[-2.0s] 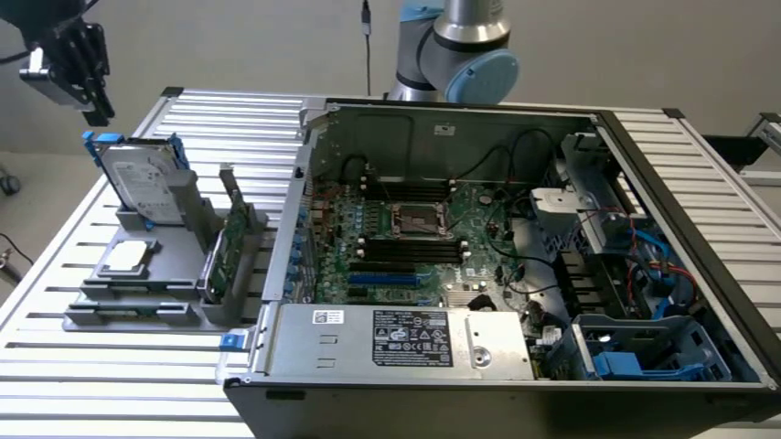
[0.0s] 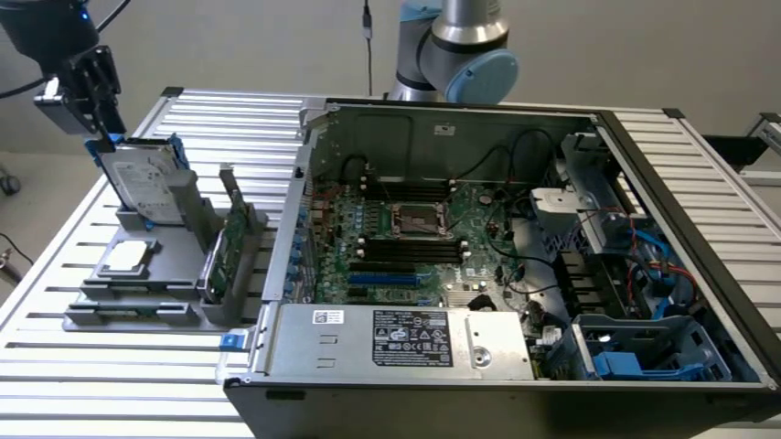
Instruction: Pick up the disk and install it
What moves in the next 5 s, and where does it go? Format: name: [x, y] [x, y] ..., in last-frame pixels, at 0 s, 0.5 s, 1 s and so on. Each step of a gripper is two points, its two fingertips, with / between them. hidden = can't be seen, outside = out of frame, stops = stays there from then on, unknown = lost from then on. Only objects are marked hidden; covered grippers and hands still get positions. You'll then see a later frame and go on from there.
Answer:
gripper: [121, 137]/[111, 155] [123, 142]/[114, 160] [125, 147]/[117, 165] [127, 151]/[118, 169] [128, 152]/[119, 170] stops

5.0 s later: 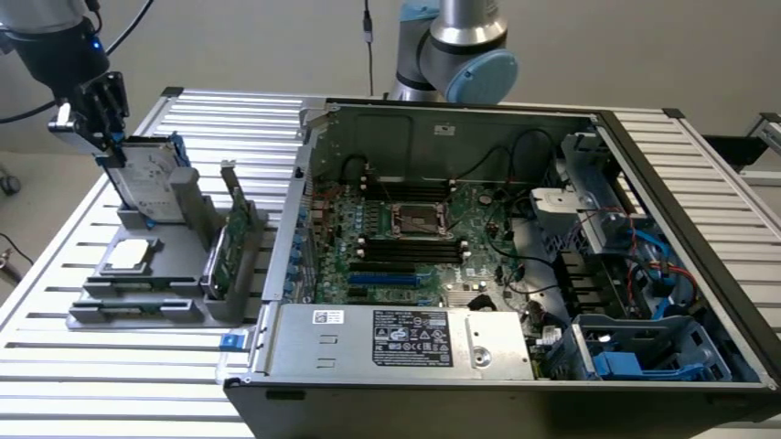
hard disk in blue caddy: [148, 178] [148, 178] [148, 178] [148, 178] [148, 178] [147, 174] [146, 169] stops
gripper: [127, 158]/[121, 169] [127, 158]/[121, 169] [127, 158]/[121, 169] [127, 158]/[121, 169] [127, 158]/[121, 169] [125, 153]/[118, 164] [121, 145]/[114, 156] [115, 135]/[108, 146] stops

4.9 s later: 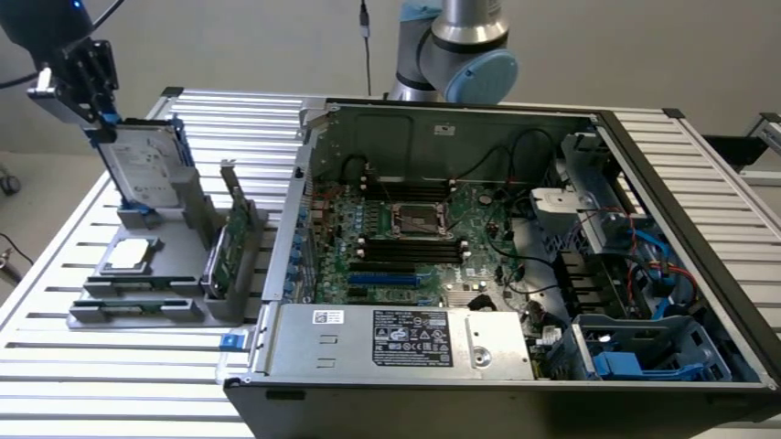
hard disk in blue caddy: [146, 163] [150, 164] [153, 165] [153, 165] [154, 169] [156, 178] stops
gripper: [118, 134]/[111, 145] [121, 136]/[114, 147] [122, 138]/[115, 149] [122, 139]/[116, 149] [123, 140]/[117, 151] [125, 143]/[118, 154] [125, 144]/[119, 155] stops

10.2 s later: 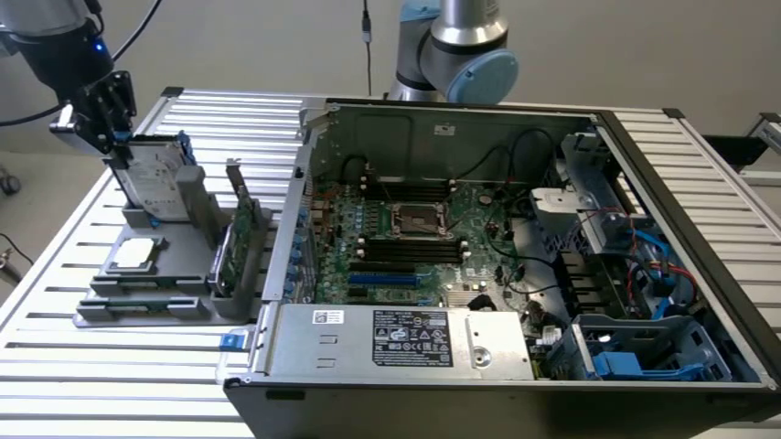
hard disk in blue caddy: [155, 178] [155, 178] [155, 178] [155, 178] [155, 178] [154, 177] [153, 173] [152, 169] [150, 165] [147, 154] [143, 141]
gripper: [135, 156]/[125, 171] [134, 157]/[126, 170] [134, 158]/[127, 169] [134, 158]/[127, 169] [134, 158]/[127, 169] [134, 158]/[127, 169] [134, 158]/[127, 169] [132, 155]/[125, 165] [127, 145]/[119, 156] [121, 132]/[113, 143] [115, 119]/[107, 130]

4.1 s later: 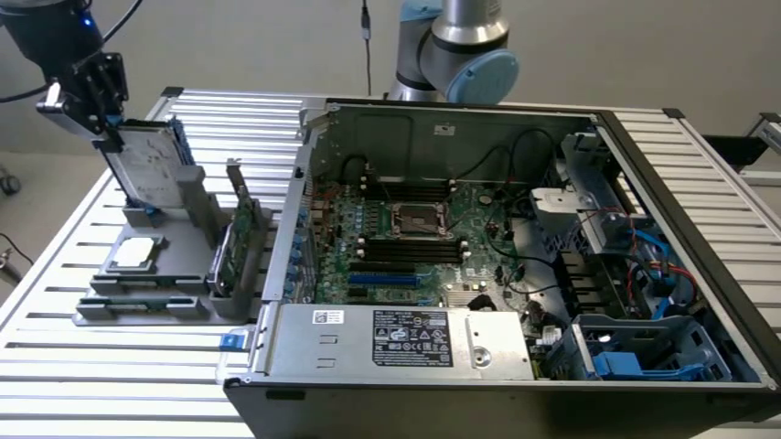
hard disk in blue caddy: [150, 165] [146, 151] [142, 138] [138, 125] [135, 110] [138, 94] [145, 78] [155, 63] [170, 55] [187, 49] [207, 46]
gripper: [126, 143]/[118, 154] [120, 130]/[111, 140] [114, 116]/[105, 127] [109, 101]/[99, 111] [105, 84]/[96, 94] [106, 66]/[96, 76] [112, 48]/[102, 58] [122, 32]/[112, 41] [136, 20]/[127, 30] [154, 13]/[145, 23] [174, 9]/[165, 18]

